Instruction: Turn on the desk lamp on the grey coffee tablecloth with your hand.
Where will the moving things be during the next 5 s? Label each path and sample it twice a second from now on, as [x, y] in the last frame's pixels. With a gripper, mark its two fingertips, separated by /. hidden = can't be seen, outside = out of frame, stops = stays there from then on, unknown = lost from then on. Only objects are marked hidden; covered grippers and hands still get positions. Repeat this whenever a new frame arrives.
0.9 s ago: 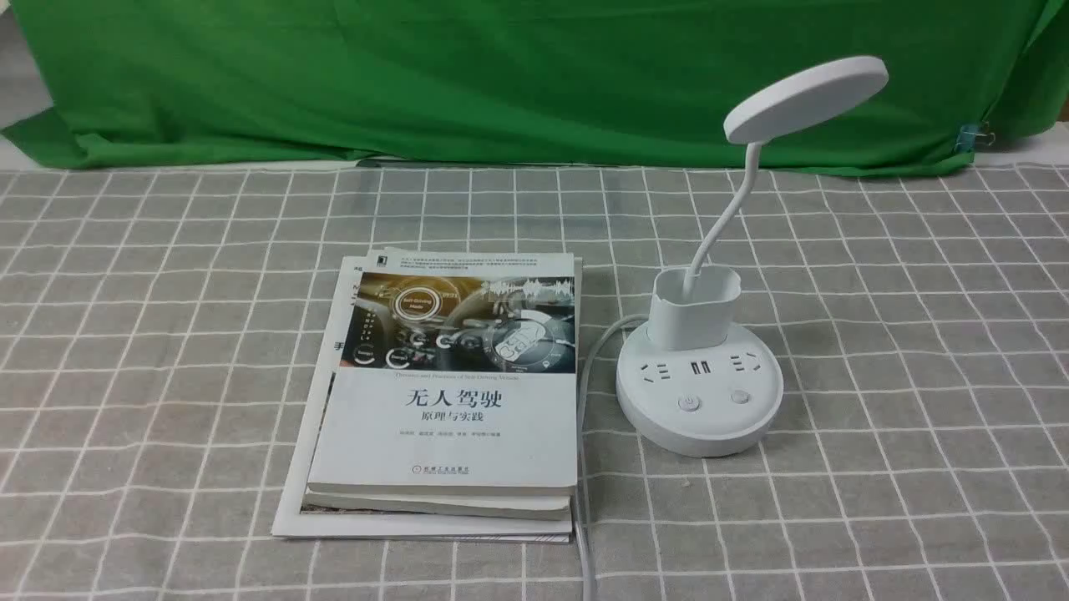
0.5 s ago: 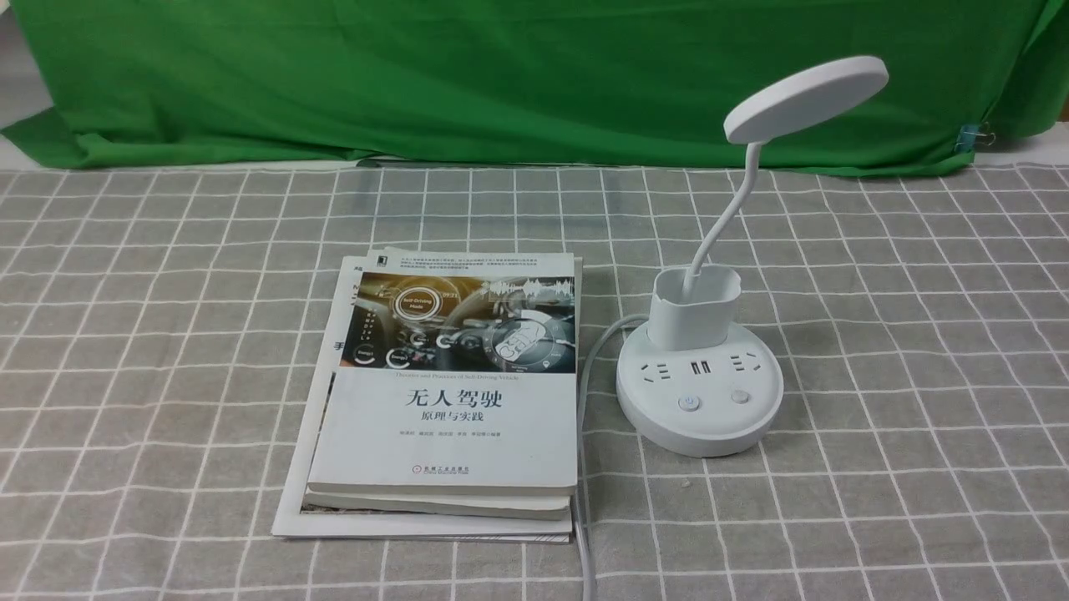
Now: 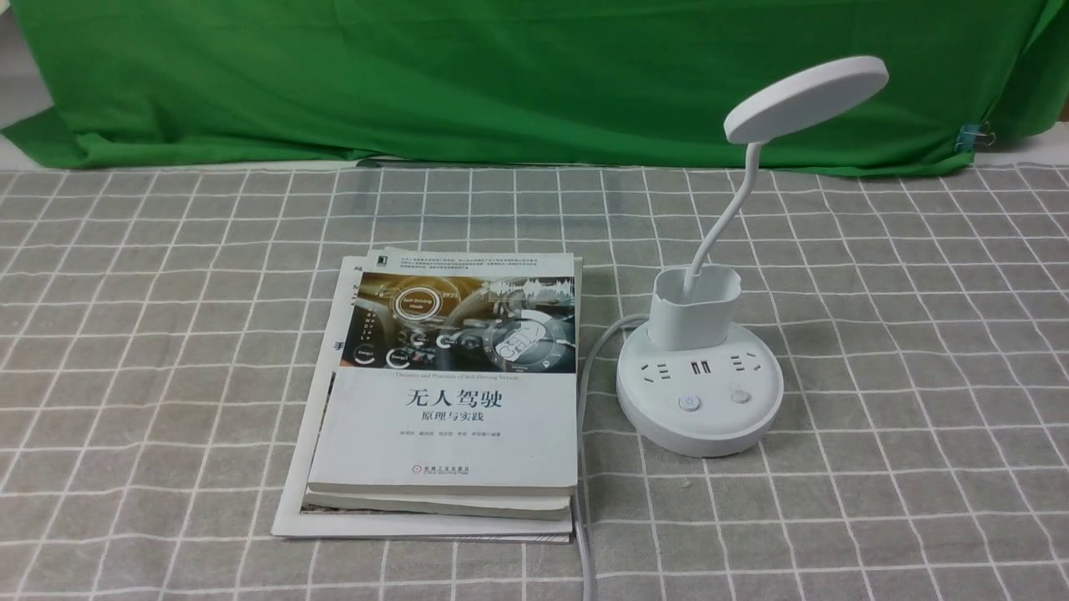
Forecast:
robot's right gripper: outside outside outside [852, 436]/[856, 435] [735, 379]/[738, 378] [736, 377]/[739, 376] [736, 370]/[739, 369] [742, 391]/[745, 390] [745, 374]/[748, 373] [736, 386]/[739, 385] [746, 352]/[750, 351]

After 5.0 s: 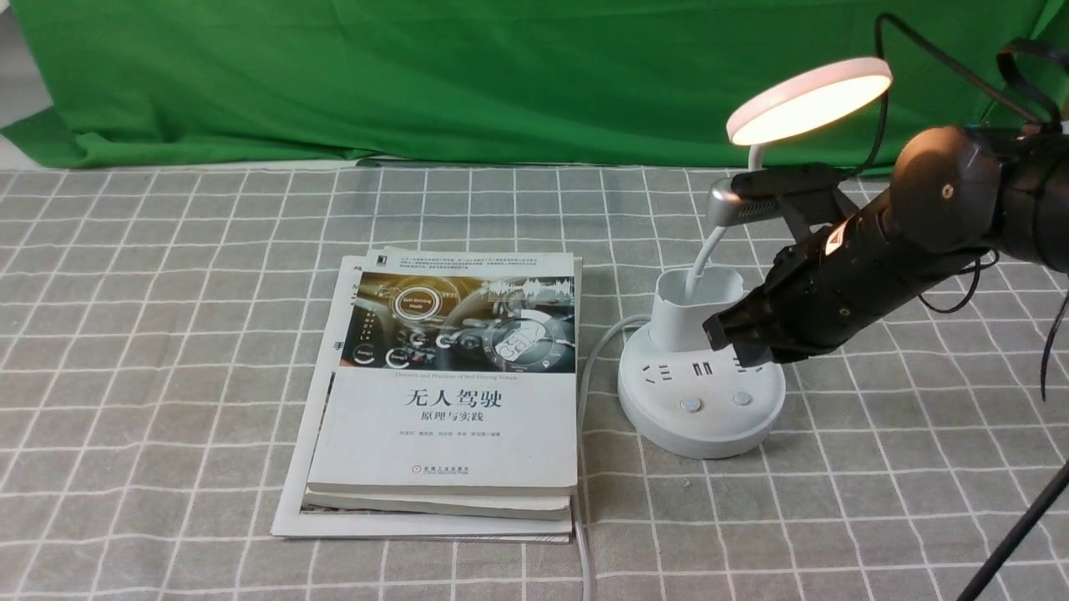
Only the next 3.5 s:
robot's right gripper: [746, 352]/[750, 351] [833, 437]/[837, 435] [965, 499]/[974, 495] outside outside outside stops

